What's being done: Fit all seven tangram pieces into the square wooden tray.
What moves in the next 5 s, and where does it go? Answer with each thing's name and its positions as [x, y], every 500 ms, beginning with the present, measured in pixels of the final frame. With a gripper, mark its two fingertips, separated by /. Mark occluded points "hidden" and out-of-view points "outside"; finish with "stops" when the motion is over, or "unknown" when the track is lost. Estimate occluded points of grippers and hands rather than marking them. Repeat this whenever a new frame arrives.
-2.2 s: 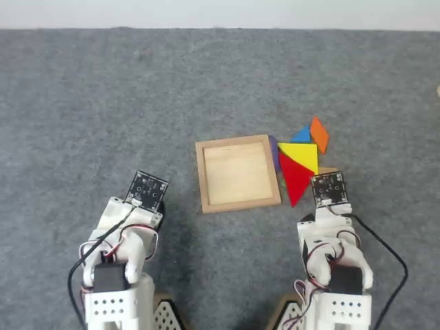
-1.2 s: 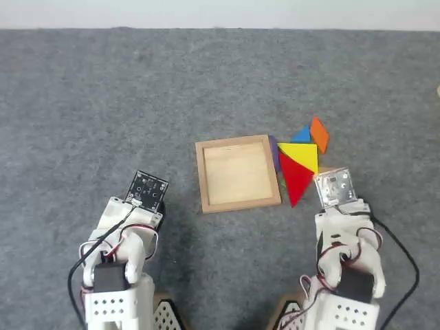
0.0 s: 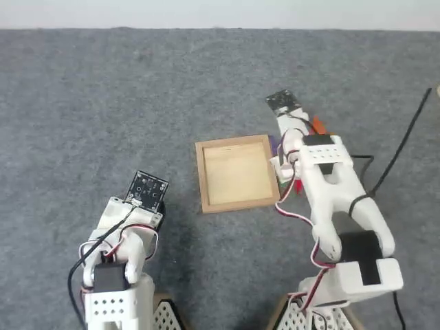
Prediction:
large red triangle: [300, 170] [317, 172] [337, 180] [337, 184] [335, 189] [333, 195] [340, 189] [347, 184] [353, 179] [338, 165] [281, 152]
small tan triangle: hidden hidden [326, 174] hidden hidden [322, 180] stops
right gripper: [289, 179]/[308, 165] [302, 175]/[317, 165] [321, 167]/[333, 162] [321, 167]/[333, 161] [321, 168]/[336, 162] [323, 159]/[345, 151] [328, 170]/[351, 161] [334, 181]/[356, 170] [340, 185]/[361, 175] [328, 173]/[346, 164] [274, 160]/[291, 150]

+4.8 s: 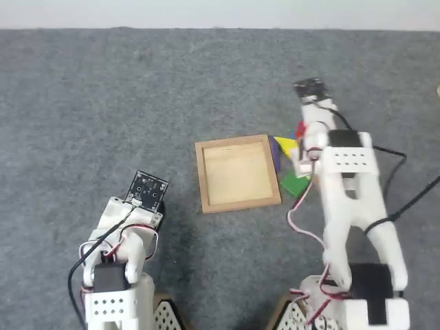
large red triangle: [311, 150] [236, 155] [219, 171] [219, 170] [222, 166] [225, 175] [229, 177] [232, 176] [230, 175] [229, 174] [228, 168]
right gripper: [303, 157]/[320, 149] [231, 164]/[246, 152] [224, 181]/[232, 164] [227, 180]/[232, 163] [231, 175]/[234, 158] [234, 185]/[236, 167] [234, 186]/[237, 165] [236, 183]/[240, 160] [239, 183]/[247, 163] [243, 182]/[253, 166] [237, 182]/[248, 166]

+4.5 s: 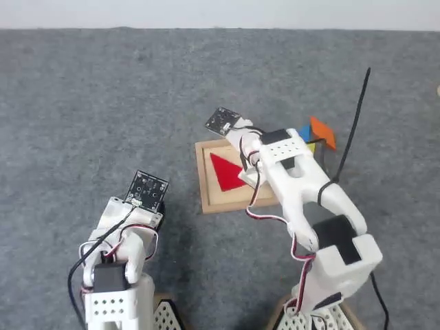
square wooden tray: [238, 173] [238, 173] [238, 173] [238, 173] [238, 174] [236, 180] [236, 184] [236, 184] [236, 184] [236, 184] [230, 187]
large red triangle: [229, 174] [228, 168] [226, 163] [230, 159] [233, 156] [236, 162] [237, 165] [237, 165] [237, 165] [237, 165] [231, 168]
large yellow triangle: [300, 153] [300, 153] [300, 153] [301, 153] [301, 153] [301, 153] [302, 154] [302, 155] [301, 155] [298, 156] [291, 159]
purple triangle: [278, 153] [278, 153] [278, 153] [278, 153] [278, 152] [282, 151] [283, 149] [281, 147] [276, 144] [263, 133] [263, 133]
green square: hidden hidden hidden hidden hidden hidden [294, 182] [294, 182] [294, 182] [291, 184] [285, 191]
right gripper: [243, 182]/[253, 166] [237, 182]/[248, 166] [231, 182]/[243, 167] [238, 178]/[250, 165] [248, 174]/[260, 162] [273, 170]/[287, 158] [290, 165]/[305, 152] [293, 158]/[310, 145] [290, 157]/[309, 143] [276, 168]/[296, 151] [278, 173]/[300, 151]

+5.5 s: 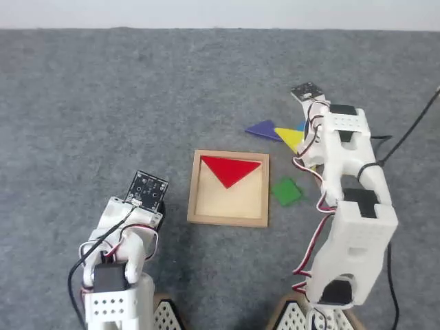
large yellow triangle: [300, 140] [299, 139] [301, 141] [301, 148] [299, 155] [296, 152] [296, 147] [298, 137] [302, 140] [308, 167] [315, 178]
purple triangle: [265, 131] [265, 131] [265, 131] [264, 131] [264, 131] [264, 131] [263, 128] [262, 121] stops
right gripper: [309, 162]/[327, 147] [302, 154]/[319, 139] [288, 144]/[308, 131] [290, 155]/[309, 139] [292, 168]/[306, 148] [291, 166]/[304, 146] [292, 161]/[303, 141] [294, 150]/[303, 131] [300, 153]/[307, 134] [301, 177]/[305, 158] [304, 182]/[308, 165]

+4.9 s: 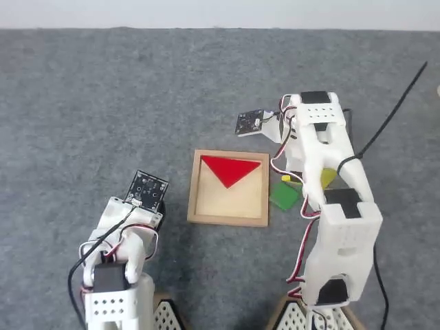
large yellow triangle: [313, 177] [324, 179] [327, 171] [292, 173] [246, 199] [228, 184] [235, 174] [237, 173] [236, 175] [229, 185] [228, 191]
left gripper: [154, 205]/[159, 207] [154, 205]/[159, 207] [154, 205]/[159, 207] [154, 205]/[159, 207] [154, 205]/[159, 207] [154, 205]/[159, 207] [165, 209]/[170, 212] [155, 214]/[159, 216] [67, 214]/[73, 212] [62, 219]/[67, 217] [62, 220]/[67, 217]
right gripper: [302, 181]/[306, 164] [313, 185]/[316, 168] [315, 175]/[319, 159] [280, 176]/[284, 159] [234, 206]/[234, 189] [219, 193]/[219, 176] [227, 184]/[224, 167] [229, 183]/[225, 166] [230, 185]/[224, 169] [228, 196]/[218, 181] [232, 189]/[223, 174]

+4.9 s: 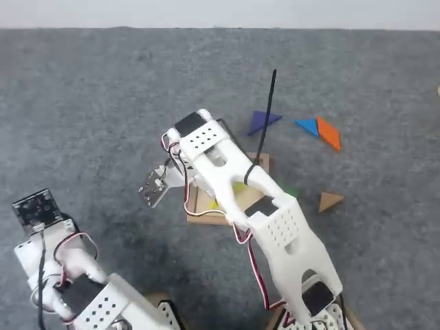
square wooden tray: [229, 188] [229, 188] [229, 188] [229, 188] [229, 188] [229, 188] [228, 191] [222, 207] [215, 222] [210, 239] [212, 259]
large red triangle: [230, 169] [230, 169] [230, 169] [230, 169] [230, 169] [230, 169] [227, 172] [215, 188] [203, 204] [192, 222] [189, 247]
large yellow triangle: [227, 189] [235, 196] [241, 202] [241, 202] [239, 202] [230, 201] [229, 204] [226, 220] [224, 236] [221, 253] [221, 274]
green square: [284, 196] [284, 196] [284, 196] [284, 196] [284, 196] hidden hidden hidden hidden [294, 197] [294, 197]
left gripper: [61, 220]/[67, 217] [63, 219]/[68, 216] [69, 216]/[74, 213] [97, 205]/[102, 204] [131, 203]/[137, 203] [142, 204]/[148, 205] [140, 204]/[146, 205] [140, 204]/[145, 205] [140, 204]/[145, 205] [132, 204]/[137, 204] [99, 203]/[104, 202]
right gripper: [226, 197]/[214, 181] [257, 161]/[260, 146] [280, 142]/[295, 128] [270, 183]/[282, 173] [255, 194]/[264, 187] [246, 196]/[253, 190] [231, 185]/[239, 179] [222, 197]/[230, 190] [213, 209]/[221, 202] [203, 225]/[210, 217] [190, 254]/[195, 246]

